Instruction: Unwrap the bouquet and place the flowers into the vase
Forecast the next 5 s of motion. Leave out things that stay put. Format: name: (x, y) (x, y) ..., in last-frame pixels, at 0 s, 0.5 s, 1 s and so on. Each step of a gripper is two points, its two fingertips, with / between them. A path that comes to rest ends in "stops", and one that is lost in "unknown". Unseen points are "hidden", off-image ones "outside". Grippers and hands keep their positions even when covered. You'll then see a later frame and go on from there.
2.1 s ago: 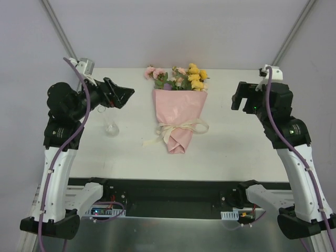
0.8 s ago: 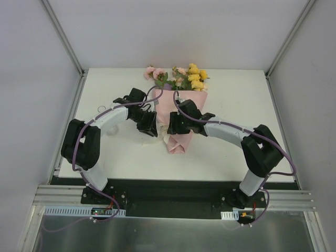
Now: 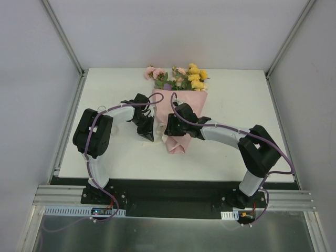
cream ribbon: (177, 130) (177, 130) (177, 130) (177, 130) (176, 130) (176, 130) (176, 130) (175, 130) (172, 128) (173, 121) (184, 111)
robot's left gripper: (153, 140)/(154, 140) (154, 140)/(154, 140) (154, 140)/(154, 140) (153, 139)/(154, 139) (153, 140)/(153, 140) (149, 136)/(157, 136) (163, 117)/(169, 115) (169, 123)/(169, 123) (168, 126)/(169, 126) stops
robot's right gripper: (165, 133)/(170, 133) (164, 131)/(170, 132) (165, 133)/(169, 134) (169, 132)/(169, 132) (178, 124)/(178, 124) (175, 126)/(175, 126) (175, 126)/(175, 126) (172, 121)/(172, 121) (170, 114)/(170, 114) (181, 81)/(181, 81) (229, 63)/(229, 63)

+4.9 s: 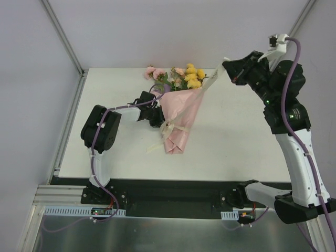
cream ribbon: (185, 109) (176, 125) (167, 143) (162, 157) (162, 156) (163, 155) (164, 153) (174, 148) (177, 146) (174, 147) (184, 138)
pink and purple wrapping paper: (179, 118) (179, 118) (180, 118) (180, 118) (180, 118) (180, 118) (180, 118) (187, 116) stops
pink flower stem: (163, 101) (163, 101) (163, 101) (163, 101) (163, 101) (163, 101) (163, 101) (169, 102) stops
yellow flower stem: (189, 97) (190, 97) (190, 97) (190, 97) (190, 97) (190, 97) (190, 97) (194, 96) stops
peach flower stem: (176, 99) (177, 99) (177, 99) (177, 99) (177, 99) (177, 99) (177, 99) (182, 99) stops
robot's left gripper: (168, 127)/(169, 127) (167, 123)/(172, 122) (162, 112)/(169, 112) (159, 119)/(166, 120) (168, 113)/(173, 112) (169, 117)/(171, 116) (165, 118)/(167, 118) (163, 118)/(165, 118) (161, 115)/(167, 113) (179, 116)/(183, 116) (182, 119)/(185, 118)
robot's right gripper: (224, 62)/(224, 62) (228, 88)/(230, 88) (167, 179)/(167, 179) (177, 137)/(188, 130) (182, 133)/(189, 125) (183, 130)/(184, 128) (192, 124)/(192, 124) (212, 119)/(212, 119) (209, 115)/(209, 115) (198, 110)/(198, 110) (196, 101)/(196, 101)

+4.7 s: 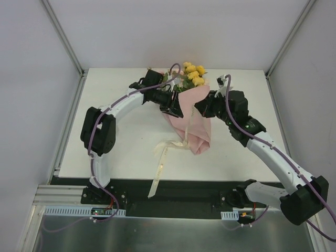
cream ribbon: (173, 148) (194, 128) (216, 109) (224, 110) (222, 124) (221, 138) (220, 139) (221, 139) (241, 128) (246, 123) (247, 123)
robot's left gripper: (180, 116)/(184, 116) (178, 120)/(181, 119) (176, 120)/(180, 119) (175, 114)/(179, 113) stops
robot's right gripper: (195, 104)/(195, 104) (203, 87)/(203, 87) (248, 40)/(248, 40) (292, 4)/(292, 4) (260, 111)/(260, 111) (230, 115)/(247, 122) (214, 132)/(229, 133) (224, 133)/(224, 133) (267, 106)/(267, 106) (252, 104)/(264, 108) (216, 112)/(216, 112)

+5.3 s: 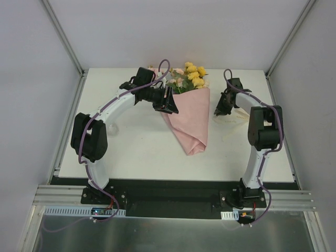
cream ribbon: (247, 123) (252, 126) (255, 128) stops
pink and purple wrapping paper: (188, 118) (188, 118) (188, 118) (188, 118) (189, 118) (194, 118) (199, 119) (201, 120) (197, 120) (193, 121) (190, 121)
robot's left gripper: (173, 112)/(179, 112) (173, 112)/(179, 112) (168, 106)/(174, 106) (151, 97)/(158, 96) (152, 96)/(158, 94) (156, 98)/(162, 97) (158, 99)/(164, 98) (159, 100)/(165, 99) (160, 101)/(166, 100) (143, 93)/(151, 93) (154, 98)/(161, 98)
robot's right gripper: (216, 113)/(217, 114) (237, 128)/(242, 130) (201, 117)/(209, 117) (183, 128)/(196, 117) (187, 131)/(195, 118) (204, 118)/(220, 114) (231, 128)/(252, 130) (200, 127)/(216, 127) (190, 133)/(203, 137) (152, 141)/(162, 133) (174, 126)/(187, 123)

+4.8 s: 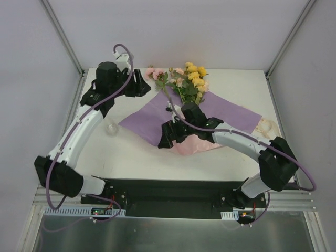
pink and purple wrapping paper: (190, 121) (189, 122) (187, 123) (186, 123) (186, 124) (186, 127) (187, 132) (189, 137) (190, 140) stops
robot's left gripper: (142, 87)/(151, 88) (161, 109)/(168, 109) (164, 110)/(171, 110) (164, 110)/(171, 110) (164, 110)/(171, 110) (167, 112)/(173, 112) (169, 113)/(176, 114) (168, 113)/(175, 114) (159, 103)/(167, 105) (149, 98)/(158, 99) (152, 98)/(161, 99)
robot's right gripper: (159, 146)/(169, 139) (193, 105)/(207, 105) (185, 120)/(196, 120) (193, 119)/(205, 120) (188, 125)/(198, 127) (191, 148)/(202, 147) (203, 157)/(217, 157) (198, 154)/(211, 150) (182, 124)/(198, 121) (176, 122)/(188, 119) (176, 117)/(183, 116)

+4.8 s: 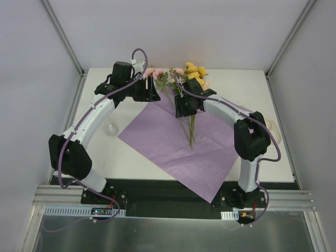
pink flower stem: (169, 102) (169, 102) (167, 103) (162, 93) (153, 75) (146, 67) (134, 75) (134, 74) (134, 73) (130, 73) (121, 61)
robot's left gripper: (151, 98)/(160, 98) (153, 99)/(162, 99) (154, 99)/(162, 99) (156, 91)/(164, 92) (159, 98)/(168, 97) (161, 92)/(167, 90) (152, 92)/(155, 91) (150, 92)/(154, 91) (151, 92)/(153, 91) (150, 92)/(153, 92) (139, 86)/(139, 86)
robot's right gripper: (177, 117)/(184, 116) (178, 118)/(184, 117) (180, 120)/(180, 120) (175, 114)/(175, 114) (174, 110)/(174, 110) (171, 114)/(171, 114) (166, 118)/(166, 118) (164, 120)/(164, 120) (163, 121)/(163, 121) (163, 121)/(163, 121) (158, 126)/(166, 117)

